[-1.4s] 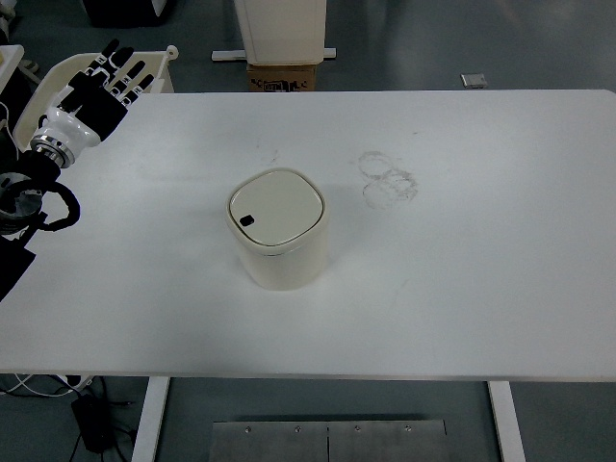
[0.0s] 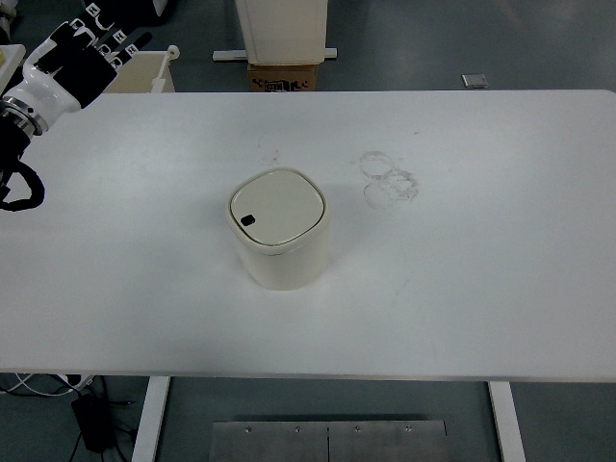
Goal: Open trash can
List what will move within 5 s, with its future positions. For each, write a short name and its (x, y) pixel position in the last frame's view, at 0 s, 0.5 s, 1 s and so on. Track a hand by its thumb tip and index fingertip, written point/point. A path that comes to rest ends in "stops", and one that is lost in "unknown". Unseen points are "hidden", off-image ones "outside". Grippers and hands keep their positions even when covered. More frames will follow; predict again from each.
cream trash can lid: (276, 207) (276, 207) (276, 207) (276, 207) (276, 207) (276, 207) (276, 208) (279, 199) (290, 177) (298, 162) (297, 162)
black and white robot hand: (80, 25)/(100, 0) (174, 60)/(174, 11) (217, 118)/(224, 54) (223, 193)/(258, 120) (227, 259)/(286, 177) (227, 276)/(290, 196) (226, 284)/(289, 205) (234, 264)/(297, 182) (217, 142)/(252, 79) (202, 46)/(212, 0) outside

